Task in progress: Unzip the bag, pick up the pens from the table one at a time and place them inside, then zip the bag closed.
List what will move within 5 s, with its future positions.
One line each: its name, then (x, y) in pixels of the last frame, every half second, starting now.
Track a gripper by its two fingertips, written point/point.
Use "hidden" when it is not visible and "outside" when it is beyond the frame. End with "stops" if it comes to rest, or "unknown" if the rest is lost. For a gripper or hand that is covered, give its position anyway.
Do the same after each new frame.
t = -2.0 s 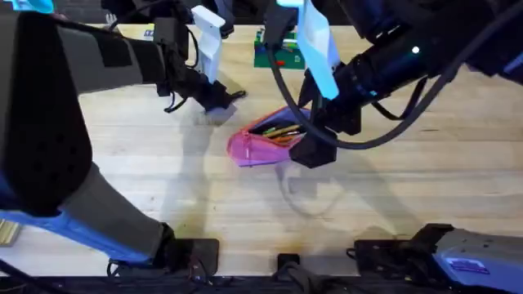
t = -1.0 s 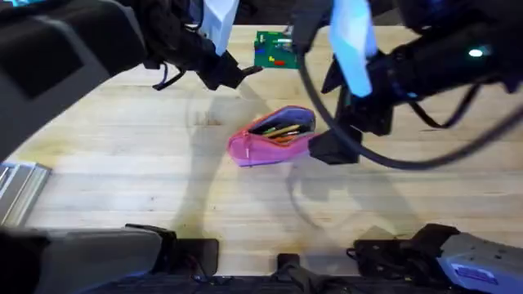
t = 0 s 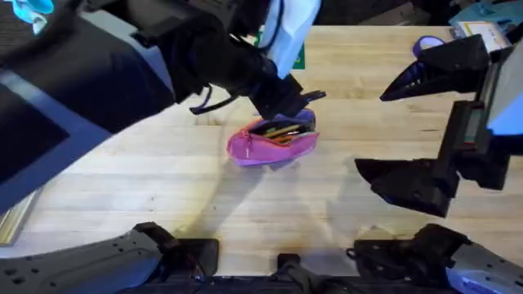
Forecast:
black pen: (301, 101) (307, 111) (306, 119) hidden hidden hidden (288, 130) stops
robot's left gripper: (300, 100)/(300, 100) (307, 109)/(307, 109) (306, 117)/(307, 117) (286, 134)/(286, 134) (275, 121)/(298, 147) (275, 111)/(300, 141) (256, 116)/(282, 146) (234, 101)/(261, 139) (211, 111)/(235, 154) (193, 108)/(220, 148) (195, 120)/(213, 165)

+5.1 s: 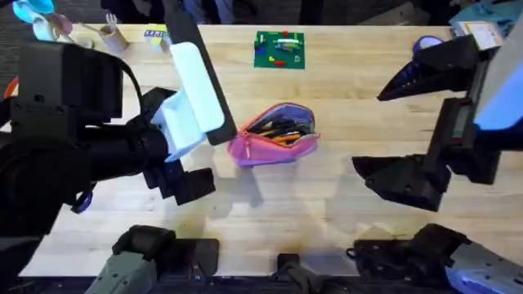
robot's left gripper: (196, 122)/(213, 166) (193, 122)/(211, 166) (206, 124)/(219, 167) (209, 127)/(221, 168) stops
robot's right gripper: (352, 156)/(377, 97) (351, 155)/(376, 97) (351, 156)/(376, 97) (335, 156)/(357, 101) (300, 125)/(334, 95) (299, 109)/(341, 96) (271, 132)/(320, 113) (241, 139)/(290, 123) (233, 138)/(281, 123) (230, 140)/(277, 133) (229, 148)/(274, 142)

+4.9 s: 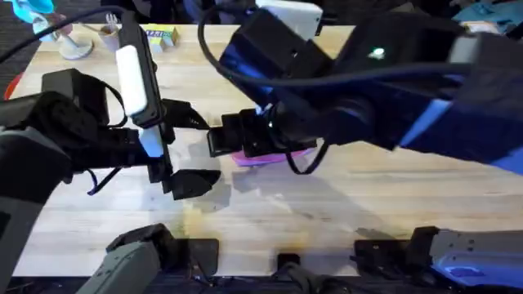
robot's left gripper: (209, 128)/(221, 169) (209, 128)/(221, 169) (209, 128)/(221, 169) (209, 128)/(221, 169) (209, 128)/(221, 169) (209, 128)/(221, 169) (209, 128)/(221, 169) (210, 127)/(222, 168) (213, 124)/(225, 166) (220, 120)/(230, 154) (233, 121)/(239, 154)
robot's right gripper: (229, 146)/(275, 140) (222, 147)/(265, 142) (220, 147)/(256, 143) (234, 138)/(253, 136) (241, 137)/(251, 137) (245, 137)/(247, 137) (246, 137)/(247, 136) (251, 133)/(251, 133) (255, 130)/(255, 130) stops

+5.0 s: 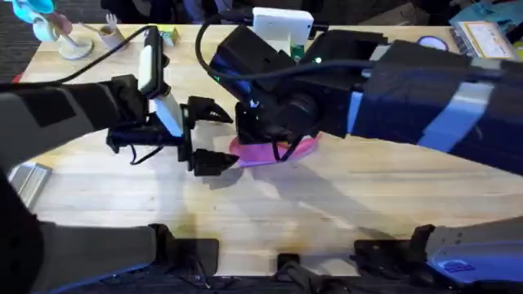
robot's left gripper: (233, 121)/(239, 154) (244, 138)/(244, 138) (244, 138)/(244, 138) (246, 137)/(246, 137) (246, 136)/(246, 136) (247, 136)/(247, 136) (247, 136)/(247, 136) (246, 138)/(246, 138) (245, 138)/(245, 138) (244, 121)/(248, 156) (242, 118)/(247, 154)
robot's right gripper: (255, 130)/(255, 130) (255, 130)/(255, 130) (270, 126)/(270, 126) (299, 112)/(300, 112) (329, 102)/(329, 102) (339, 102)/(339, 102) (335, 113)/(335, 113) (339, 99)/(358, 106) (355, 77)/(400, 81) (350, 76)/(394, 78) (358, 77)/(405, 74)

